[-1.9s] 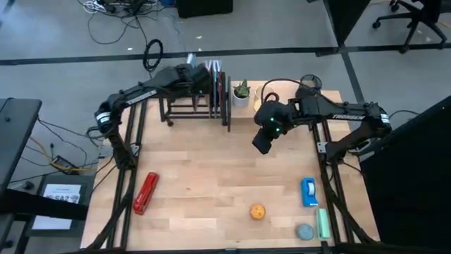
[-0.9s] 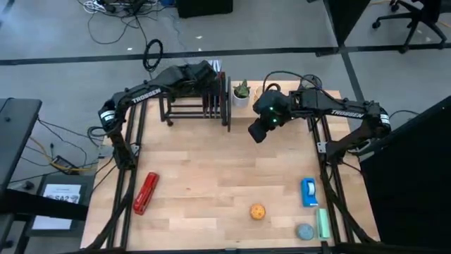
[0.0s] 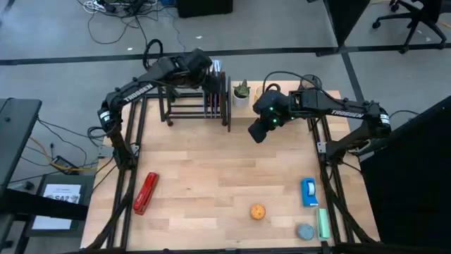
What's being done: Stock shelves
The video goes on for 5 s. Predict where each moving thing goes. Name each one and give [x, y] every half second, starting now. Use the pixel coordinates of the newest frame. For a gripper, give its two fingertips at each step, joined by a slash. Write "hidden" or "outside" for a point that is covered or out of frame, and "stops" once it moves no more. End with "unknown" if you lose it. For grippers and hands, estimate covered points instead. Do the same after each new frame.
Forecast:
light blue notebook: [205, 89] [205, 89] [205, 89] [207, 89] [211, 89] stops
left gripper: [207, 87]/[198, 86] [195, 80]/[188, 78] [196, 83]/[191, 81] [203, 88]/[200, 85] [207, 88]/[204, 86] [211, 88]/[208, 86] [205, 85]/[203, 83] [200, 83]/[197, 80] [194, 90]/[192, 88] [208, 144]/[208, 140] [209, 170]/[211, 166]
right gripper: [265, 123]/[264, 119] [265, 123]/[264, 119] [264, 123]/[263, 119] [264, 123]/[262, 119] [264, 123]/[262, 119] [264, 123]/[262, 119] [264, 123]/[262, 119] [264, 123]/[262, 119] [263, 126]/[262, 123] [266, 148]/[263, 145] [284, 213]/[276, 205]

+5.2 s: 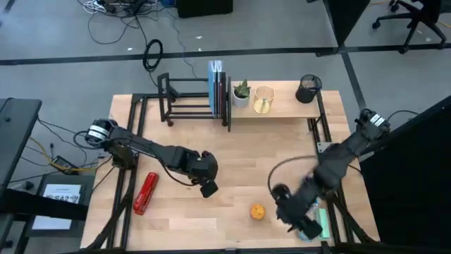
orange ball: [258, 211] [258, 211] [258, 211] [258, 210] [256, 209] [256, 206] [272, 166] [293, 119] [288, 108] [286, 104] [287, 104]
left gripper: [209, 175]/[211, 171] [210, 177]/[211, 174] [211, 177]/[212, 174] [211, 177]/[213, 174] [211, 177]/[213, 174] [211, 177]/[213, 174] [213, 177]/[214, 174] [217, 174]/[218, 170] [219, 170]/[220, 167] stops
right gripper: [288, 231]/[277, 218] [274, 230]/[271, 213] [265, 223]/[266, 205] [257, 223]/[259, 204] [251, 217]/[253, 200] [250, 215]/[252, 198] [263, 174]/[269, 159] [282, 123]/[292, 112] [282, 113]/[287, 101] [283, 110]/[285, 97] [283, 111]/[285, 97]

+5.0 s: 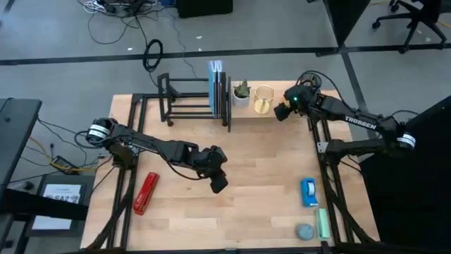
black mesh pen cup: [308, 89] [308, 89] [308, 89] [308, 89] [308, 89] [308, 90] [306, 93] [304, 96] stops
right gripper: [283, 111]/[285, 97] [283, 114]/[283, 96] [291, 111]/[289, 95] [301, 95]/[295, 84] [306, 88]/[298, 80] [307, 87]/[299, 80] [305, 89]/[298, 84] [303, 92]/[298, 87] [302, 94]/[297, 90] [304, 92]/[297, 87] [313, 93]/[304, 85]

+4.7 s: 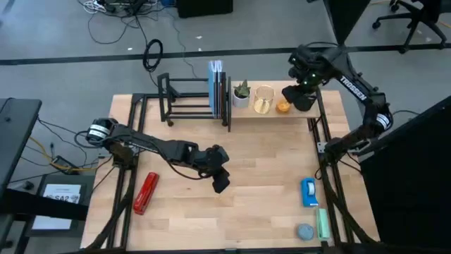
blue tape dispenser: [309, 192] [309, 192] [309, 192] [309, 192] [309, 192] [305, 190] [295, 185] [286, 180] [268, 164] [255, 156] [255, 157]
left gripper: [221, 169]/[223, 165] [224, 164]/[225, 160] [224, 161]/[225, 157] [221, 159]/[222, 156] [221, 158]/[221, 155] [219, 156]/[220, 152] [215, 152]/[215, 148] [210, 148]/[211, 144] [205, 144]/[206, 141] stops
right gripper: [306, 91]/[297, 85] [317, 94]/[309, 85] [311, 147]/[301, 138] [313, 188]/[298, 184] [317, 196]/[300, 195] [312, 192]/[297, 192] [303, 186]/[288, 187] [293, 181]/[279, 182] [275, 164]/[261, 166] [263, 156]/[247, 158] [265, 160]/[249, 163]

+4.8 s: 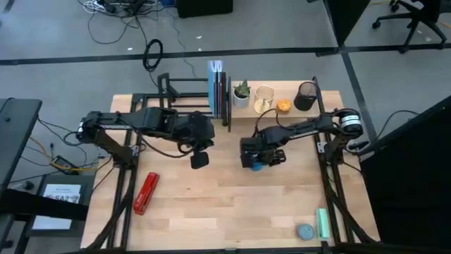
blue tape dispenser: [255, 157] [254, 157] [254, 157] [254, 157] [246, 157] [243, 148] [239, 139] [236, 131] stops
left gripper: [202, 144]/[203, 140] [202, 143]/[202, 139] [201, 142]/[202, 138] [201, 141]/[202, 138] [198, 141]/[199, 138] [196, 140]/[197, 136] [194, 139]/[195, 135] stops
right gripper: [264, 157]/[247, 159] [266, 165]/[252, 168] [268, 174]/[257, 177] [261, 159]/[249, 163] [253, 158]/[241, 163] [249, 149]/[238, 153] [246, 140]/[234, 143] [242, 131]/[231, 133] [249, 139]/[237, 141] [272, 168]/[258, 167] [308, 212]/[293, 206]

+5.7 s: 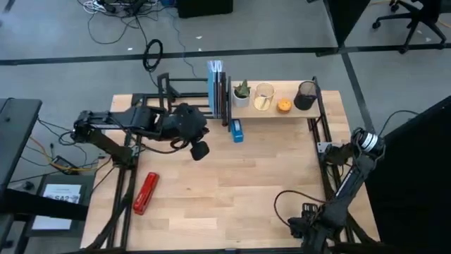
right gripper: [316, 229]/[298, 224] [316, 230]/[298, 225] [311, 226]/[294, 220] [312, 228]/[295, 222] [314, 231]/[297, 225] [316, 233]/[297, 228] [314, 233]/[297, 229] [303, 218]/[287, 214] [278, 182]/[263, 179] [266, 150]/[251, 150] [266, 150]/[250, 150]

